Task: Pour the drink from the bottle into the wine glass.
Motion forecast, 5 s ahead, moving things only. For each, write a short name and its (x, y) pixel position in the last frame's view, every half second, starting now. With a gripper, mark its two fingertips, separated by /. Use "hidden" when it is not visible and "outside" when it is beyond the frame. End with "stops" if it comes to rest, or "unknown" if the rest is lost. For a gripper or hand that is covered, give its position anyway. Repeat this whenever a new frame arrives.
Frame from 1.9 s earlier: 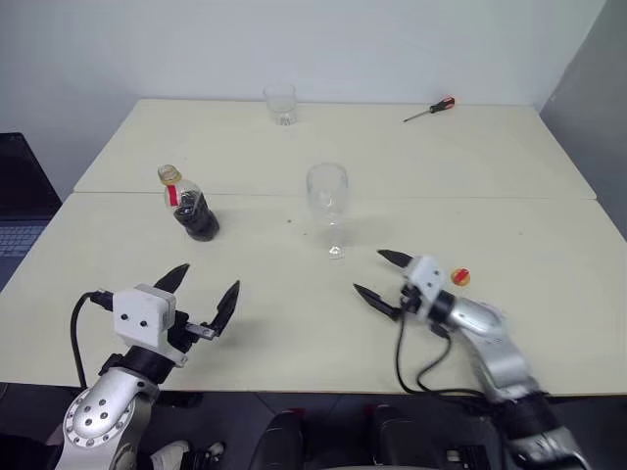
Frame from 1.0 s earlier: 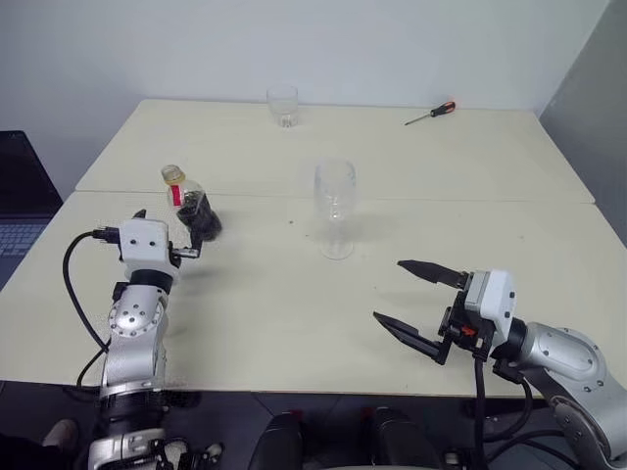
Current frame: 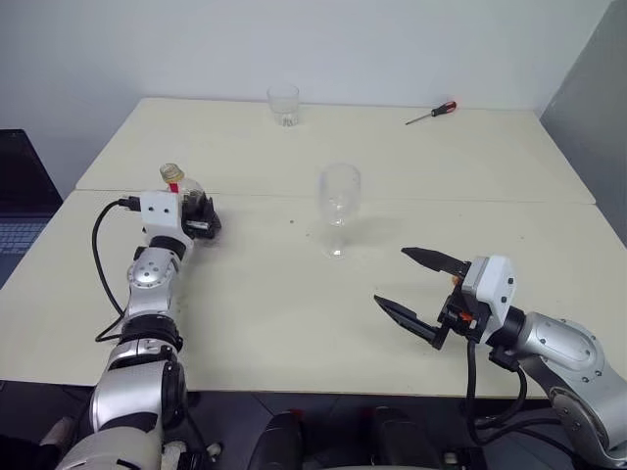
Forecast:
plastic cola bottle: (191, 205) (194, 202) (226, 189) (277, 162) (292, 151) (293, 151) (292, 141) (291, 134) (289, 129) (290, 127) (291, 121)
left gripper: (168, 191)/(211, 197) (176, 189)/(209, 193) (209, 177)/(241, 183) (264, 148)/(297, 161) (282, 134)/(311, 155) (287, 133)/(303, 163) (290, 124)/(296, 155) (293, 117)/(292, 148) (296, 113)/(289, 144) (298, 112)/(288, 142) (301, 105)/(289, 136)
right gripper: (373, 296)/(401, 250) (375, 296)/(403, 251) (377, 279)/(407, 236) (376, 243)/(410, 204) (371, 218)/(406, 184) (365, 208)/(401, 177) (364, 206)/(401, 175) stops

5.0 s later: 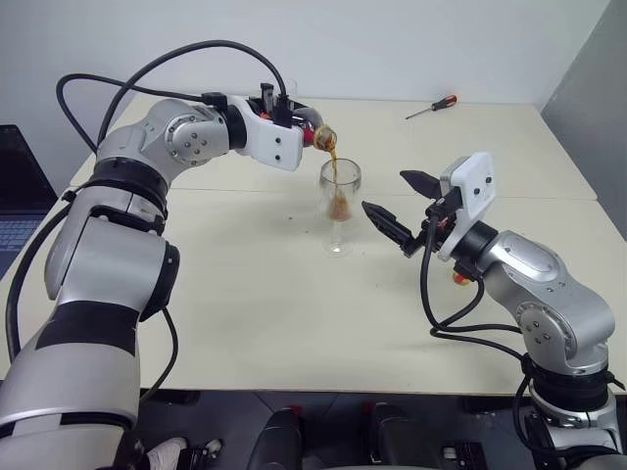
plastic cola bottle: (291, 121) (291, 121) (292, 121) (291, 120) (290, 120) (289, 120) (289, 119) (293, 111) (299, 102) (270, 123) (229, 158)
left gripper: (301, 105)/(289, 136) (301, 105)/(289, 136) (302, 105)/(289, 136) (302, 103)/(287, 135) (301, 104)/(286, 135) (301, 103)/(285, 134) (302, 103)/(284, 133) (295, 94)/(295, 123) (286, 83)/(310, 113) (256, 111)/(285, 129) (214, 147)/(244, 157)
right gripper: (362, 202)/(400, 172) (362, 202)/(400, 172) (362, 202)/(400, 172) (362, 202)/(399, 173) (362, 202)/(399, 173) (362, 202)/(399, 173) (362, 202)/(399, 173) (362, 202)/(399, 173) (362, 202)/(400, 173) (362, 232)/(397, 198) (363, 269)/(394, 227)

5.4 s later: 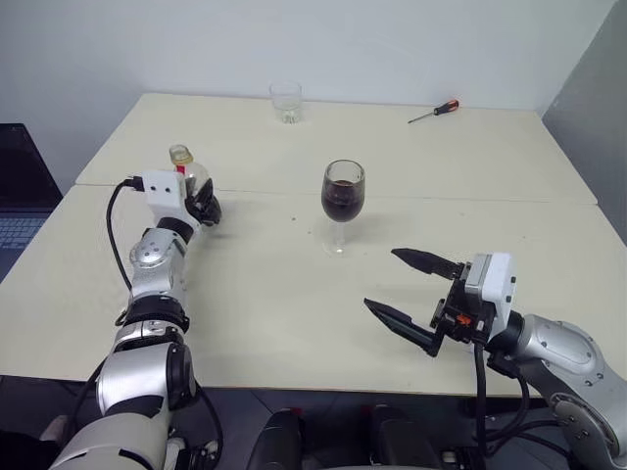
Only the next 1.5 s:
plastic cola bottle: (197, 187) (204, 191) (208, 194) (211, 197)
left gripper: (180, 176)/(211, 178) (183, 183)/(219, 187) (181, 193)/(223, 198) (181, 208)/(225, 216)
right gripper: (363, 299)/(391, 251) (372, 295)/(401, 250) (381, 298)/(412, 255) (395, 302)/(427, 262)

